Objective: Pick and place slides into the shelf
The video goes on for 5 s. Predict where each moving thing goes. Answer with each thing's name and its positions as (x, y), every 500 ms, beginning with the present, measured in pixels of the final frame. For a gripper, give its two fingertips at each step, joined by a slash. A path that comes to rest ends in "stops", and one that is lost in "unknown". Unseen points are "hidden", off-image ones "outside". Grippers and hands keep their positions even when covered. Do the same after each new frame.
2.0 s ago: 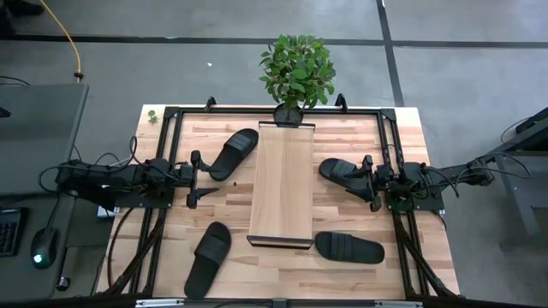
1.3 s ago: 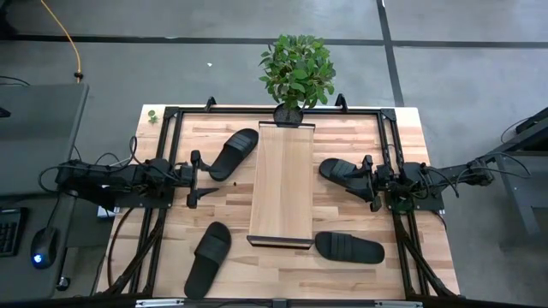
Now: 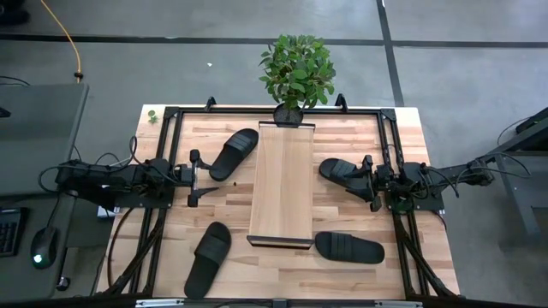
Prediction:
robot's left gripper: (221, 171)/(220, 188) (221, 174)/(220, 190) (219, 161)/(221, 177) (218, 158)/(221, 173) (212, 146)/(219, 161) (212, 144)/(219, 158) (214, 141)/(222, 154) (218, 137)/(225, 150) (229, 140)/(234, 154) (237, 139)/(241, 152) (234, 131)/(240, 143)
robot's right gripper: (345, 189)/(343, 177) (345, 187)/(343, 175) (344, 176)/(345, 164) (345, 169)/(348, 156) stops

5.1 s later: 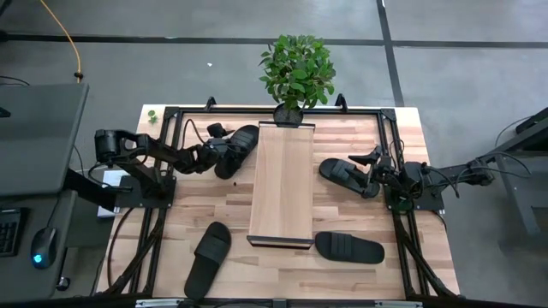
black slide sandal: (237, 151) (237, 150) (237, 149) (236, 148) (235, 143) (231, 145) (229, 158) (228, 173) (227, 182) (229, 187) (233, 192)
robot's left gripper: (234, 131)/(240, 143) (235, 133)/(239, 141) (236, 137)/(237, 138) (233, 135)/(233, 135) (231, 130)/(231, 130) (225, 129)/(225, 129) (228, 144)/(228, 146) (232, 159)/(232, 161) (230, 159)/(230, 161) (236, 170)/(235, 172) (242, 175)/(241, 177)
robot's right gripper: (344, 169)/(348, 157) (344, 169)/(348, 157) (344, 169)/(348, 157) (344, 169)/(347, 158) (345, 168)/(347, 158) (345, 171)/(346, 161) (347, 174)/(347, 162) (347, 176)/(346, 163) (337, 175)/(338, 160) (313, 184)/(312, 168) (292, 194)/(291, 175)

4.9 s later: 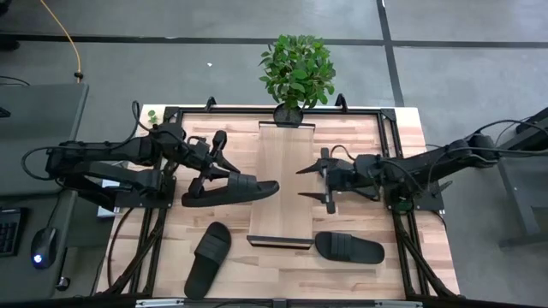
black slide sandal: (232, 192) (239, 192) (242, 192) (245, 192) (245, 193) (246, 192) (253, 169) (262, 160) (267, 161) (276, 151) (283, 144)
robot's left gripper: (240, 174)/(239, 176) (247, 175)/(246, 177) (251, 178)/(250, 180) (253, 175)/(252, 177) (252, 176)/(252, 178) (251, 168)/(248, 178) (226, 152)/(222, 168) stops
robot's right gripper: (297, 193)/(295, 174) (278, 201)/(275, 181) (275, 200)/(272, 181) (275, 199)/(273, 185) (274, 195)/(274, 192) (275, 194)/(275, 192) (277, 179)/(277, 177) (288, 170)/(288, 168) (293, 167)/(292, 164) (295, 153)/(294, 150) (314, 152)/(314, 150)

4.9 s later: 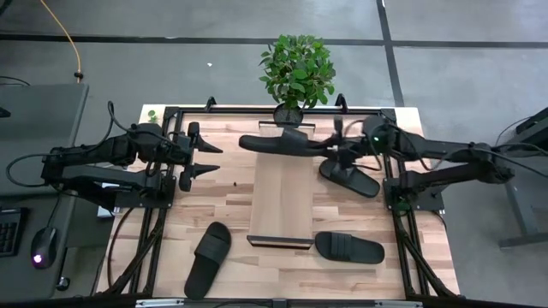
black slide sandal: (283, 144) (287, 143) (288, 137) (285, 133) (286, 133) (286, 133) (287, 135) (288, 138) stops
robot's right gripper: (311, 151)/(310, 148) (316, 153)/(316, 151) (313, 144)/(313, 141) (309, 140)/(309, 138) (309, 139)/(309, 137) (310, 140)/(310, 138) (311, 140)/(310, 135) (312, 144)/(311, 136) (314, 144)/(313, 133) stops

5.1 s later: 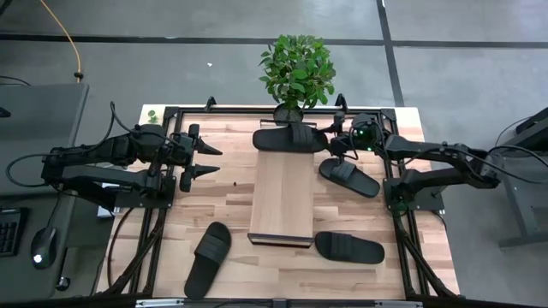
robot's left gripper: (223, 155)/(221, 168) (223, 155)/(221, 168) (223, 155)/(221, 168) (223, 156)/(221, 169) (223, 165)/(219, 178) (230, 185)/(223, 197) (225, 204)/(218, 217) (220, 209)/(214, 223) (219, 228)/(212, 241) (213, 240)/(207, 253) (214, 251)/(208, 263)
robot's right gripper: (316, 143)/(316, 132) (319, 144)/(319, 131) (321, 146)/(321, 130) (328, 147)/(329, 130) (332, 155)/(334, 138) (327, 169)/(328, 152) (328, 176)/(329, 160) (328, 184)/(328, 168) (327, 189)/(328, 173) (327, 195)/(326, 178) (327, 195)/(326, 178)

